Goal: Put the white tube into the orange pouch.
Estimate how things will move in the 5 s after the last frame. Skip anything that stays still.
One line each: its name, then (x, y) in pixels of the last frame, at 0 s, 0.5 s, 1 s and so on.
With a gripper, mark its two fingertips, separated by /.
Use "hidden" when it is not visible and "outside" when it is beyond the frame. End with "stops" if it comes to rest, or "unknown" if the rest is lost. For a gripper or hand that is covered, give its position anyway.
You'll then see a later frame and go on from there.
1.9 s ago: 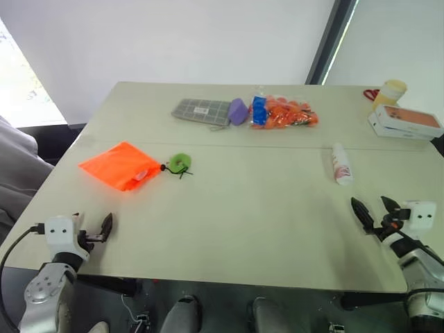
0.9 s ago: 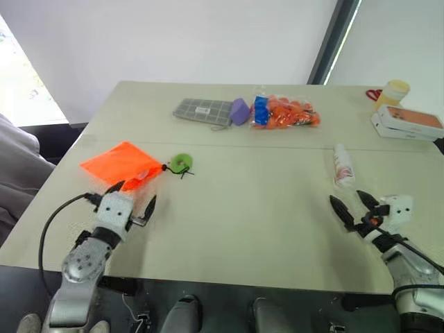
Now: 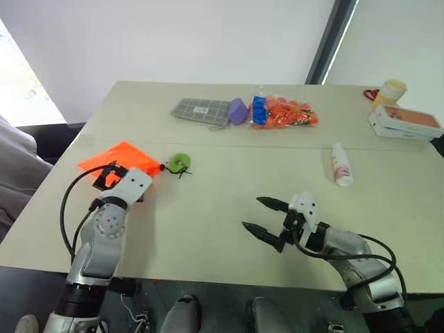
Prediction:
orange drawstring pouch: (122, 166) (122, 166) (124, 162) (170, 164) (185, 176) (184, 180) (184, 180) (185, 179) stops
white tube: (341, 165) (341, 165) (341, 165) (341, 165) (341, 165) (341, 165) (316, 181) (274, 206) (235, 220) (220, 202) (204, 183)
green ring: (180, 163) (180, 163) (180, 163) (201, 170) (219, 177) stops
left gripper: (117, 161)/(142, 179) (124, 166)/(137, 176) (137, 161)/(145, 168) (183, 160)/(191, 167) (181, 161)/(187, 166) (175, 177)/(180, 182) (178, 182)/(182, 186) (185, 185)/(188, 188) (192, 188)/(195, 190) (197, 190)/(200, 193) (202, 193)/(205, 195)
right gripper: (241, 222)/(256, 198) (240, 223)/(254, 198) (244, 215)/(259, 192) (280, 181)/(304, 167) (316, 169)/(343, 165) (326, 172)/(349, 169) (308, 191)/(327, 185) (276, 221)/(291, 210) (245, 238)/(258, 222) (227, 218)/(239, 203) (209, 199)/(220, 184)

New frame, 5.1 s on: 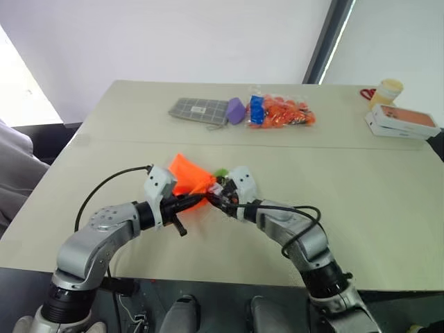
orange drawstring pouch: (189, 180) (187, 184) (180, 189) (177, 188) (183, 189) (185, 189) (185, 189) (189, 189) (187, 193) stops
white tube: (201, 180) (196, 182) (196, 182) (189, 185) (195, 189) (196, 189) (196, 188) (198, 186) hidden hidden hidden
green ring: (221, 179) (222, 179) (222, 180) (223, 188) (226, 187) (234, 176) (248, 157) (243, 147) (238, 148) (236, 148) (240, 150)
left gripper: (203, 194)/(206, 196) (202, 200)/(205, 202) (187, 203)/(190, 205) (171, 202)/(174, 203) (173, 197)/(183, 204) (173, 189)/(184, 197) (171, 177)/(184, 185) (194, 167)/(210, 184) (218, 180)/(228, 200) (220, 186)/(227, 199) (218, 191)/(222, 201)
right gripper: (205, 195)/(216, 180) (198, 207)/(212, 180) (214, 214)/(230, 190) (234, 188)/(237, 186) (225, 186)/(235, 180) (234, 174)/(243, 170) (253, 155)/(256, 153) (247, 144)/(250, 142) (243, 146)/(246, 144) (241, 146)/(245, 144) (245, 148)/(248, 146)

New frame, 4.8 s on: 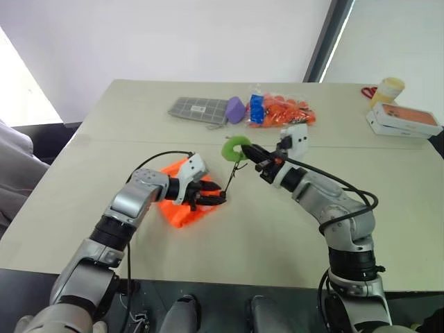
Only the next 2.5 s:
orange drawstring pouch: (187, 193) (183, 192) (178, 191) (175, 189) (178, 189) (180, 189)
green ring: (236, 148) (247, 153) (257, 157) (268, 161) (272, 170) (281, 188)
left gripper: (221, 188)/(226, 200) (213, 195)/(216, 203) (204, 202)/(206, 207) (198, 207)/(198, 212) (175, 182)/(189, 201) (133, 196)/(155, 207)
right gripper: (241, 146)/(244, 144) (251, 151)/(254, 149) (262, 155)/(264, 153) (272, 160)/(275, 157) (277, 168)/(300, 164) (287, 185)/(309, 175)

